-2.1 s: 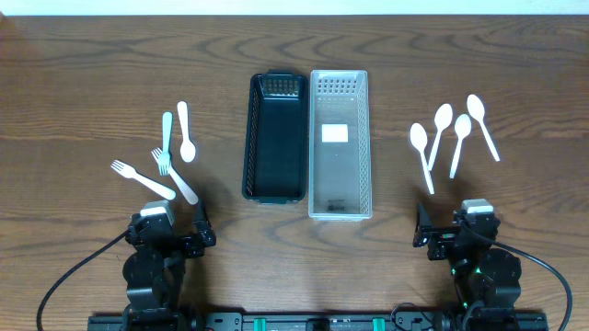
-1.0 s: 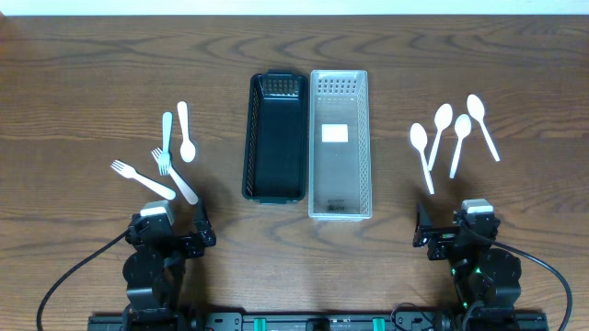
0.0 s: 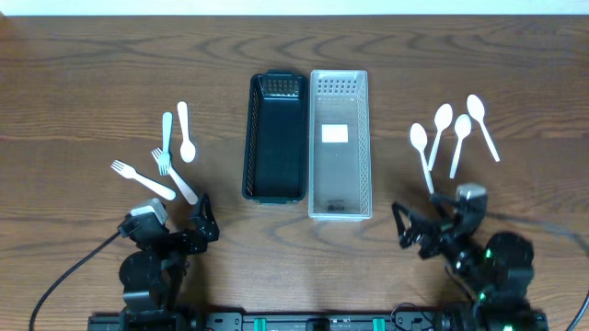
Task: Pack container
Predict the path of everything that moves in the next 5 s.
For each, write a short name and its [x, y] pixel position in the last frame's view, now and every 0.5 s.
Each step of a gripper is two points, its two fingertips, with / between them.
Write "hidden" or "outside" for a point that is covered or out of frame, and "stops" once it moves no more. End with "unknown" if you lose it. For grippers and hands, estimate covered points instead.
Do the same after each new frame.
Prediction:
white plastic spoon: [482, 125] [482, 125] [482, 125] [482, 125] [482, 125] [482, 126] [456, 127] [392, 126] [328, 126] [330, 129] [328, 135]
robot's left gripper: [164, 204]/[204, 194] [146, 170]/[192, 155] [157, 160]/[202, 146] [150, 166]/[196, 152] stops
robot's right gripper: [395, 201]/[431, 194] [411, 118]/[455, 120] [480, 108]/[520, 116] [484, 113]/[515, 115] [480, 127]/[504, 128] [479, 133]/[490, 134] [483, 139]/[483, 139] [444, 76]/[444, 76] [327, 135]/[327, 135] [319, 126]/[338, 127] [445, 96]/[466, 104]

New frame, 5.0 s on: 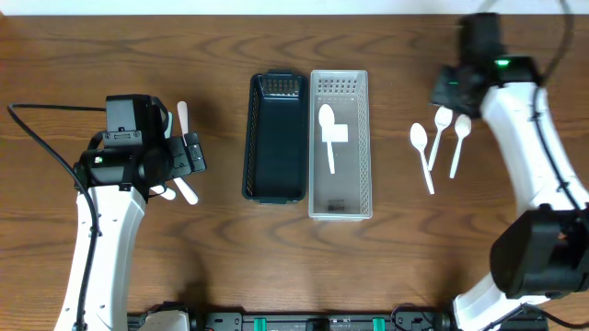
white plastic spoon: [459, 143] [459, 143] [460, 142] [462, 141] [377, 105] [340, 153] stops
white plastic spoon: [439, 134] [439, 134] [439, 134] [439, 134] [439, 134] [439, 134] [439, 134] [439, 134] [441, 132] [449, 106] [348, 134]
robot's right gripper: [445, 96]/[466, 104] [455, 144]/[467, 150] [454, 146]/[461, 149] [463, 140]/[463, 140] [372, 113]/[372, 113] [332, 137]/[357, 138] [431, 102]/[455, 109] [435, 137]/[452, 144] [439, 140]/[439, 140] [446, 108]/[446, 108] [342, 131]/[352, 133]

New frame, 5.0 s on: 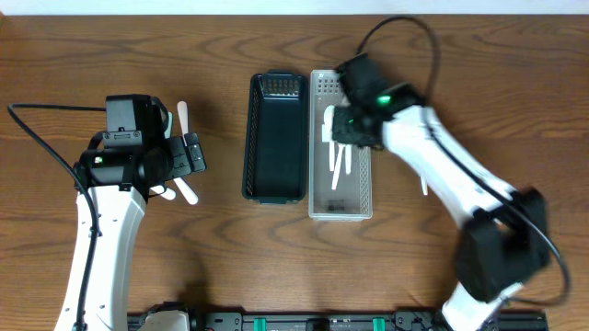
white plastic spoon: [348, 134] [330, 147] [330, 147] [330, 147] [330, 147] [330, 147] [332, 145] [335, 141] stops
white plastic spoon: [421, 156] [421, 156] [421, 156] [421, 156] [418, 154] [408, 123] [360, 128] [320, 175] stops
robot's left gripper: [150, 166]/[196, 152] [150, 166]/[196, 152] [150, 166]/[196, 152] [150, 166]/[196, 152] [150, 166]/[196, 152] [150, 166]/[196, 152] [150, 166]/[196, 152] [150, 166]/[196, 152] [149, 160]/[195, 147] [138, 150]/[182, 140] [131, 139]/[168, 131]
robot's right gripper: [342, 131]/[352, 133] [351, 94]/[385, 97] [416, 141]/[445, 149] [411, 156]/[430, 158] [418, 154]/[418, 154] [411, 102]/[411, 102] [325, 137]/[344, 138] [394, 77]/[432, 86] [498, 119]/[540, 147] [493, 126]/[534, 154] [493, 126]/[534, 154]

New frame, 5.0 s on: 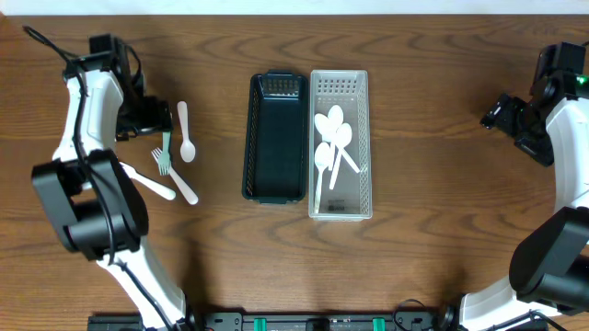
mint green plastic fork: [166, 143] [166, 143] [165, 144] [173, 141] [217, 116] [255, 115] [286, 149] [292, 155] stops
robot's left gripper: [131, 139]/[168, 131] [144, 138]/[174, 134] [157, 138]/[176, 138] [166, 143]/[170, 143] [173, 95]/[177, 95] [271, 121]/[275, 122] [247, 115]/[285, 118] [154, 115]/[192, 107] [170, 139]/[196, 136] [175, 139]/[195, 136] [184, 144]/[187, 143]

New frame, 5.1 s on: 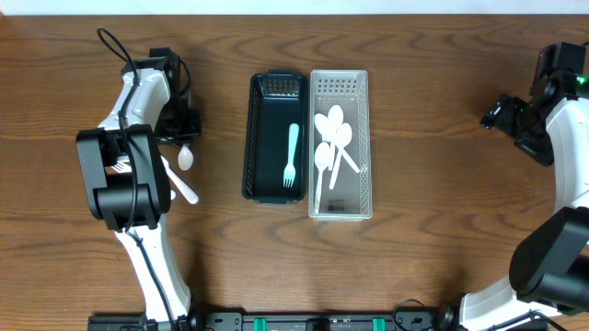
thick-handled white spoon: [185, 141] [220, 110] [269, 135] [268, 148] stops
white plastic fork: [174, 177] [174, 177] [174, 177] [174, 177] [174, 177] [174, 177] [174, 177] [179, 174] [192, 155] [233, 143] [275, 164]
robot's left gripper: [183, 148]/[186, 147] [218, 113]/[221, 113] [275, 139]/[280, 140] [251, 134]/[281, 135] [170, 166]/[193, 147] [167, 179]/[184, 163] [162, 183]/[180, 168] [176, 176]/[183, 171] [191, 171]/[194, 169] [253, 138]/[257, 138] [252, 149]/[285, 156]

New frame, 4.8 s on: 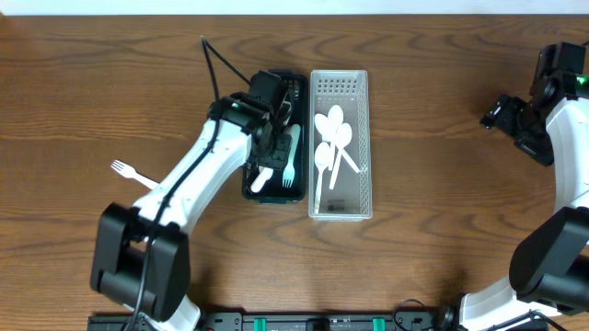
white plastic fork: [144, 180] [144, 180] [144, 180] [144, 180] [144, 180] [144, 181] [165, 160] [244, 149] [273, 149] [284, 152] [284, 152]
robot's left gripper: [259, 154]/[282, 159] [206, 122]/[254, 120] [119, 187]/[141, 158] [133, 190]/[146, 169] [141, 193]/[151, 176] [145, 185]/[148, 181] [166, 166]/[168, 164] [253, 142]/[256, 142] [246, 140]/[287, 153] [139, 127]/[195, 123] [84, 144]/[141, 126]

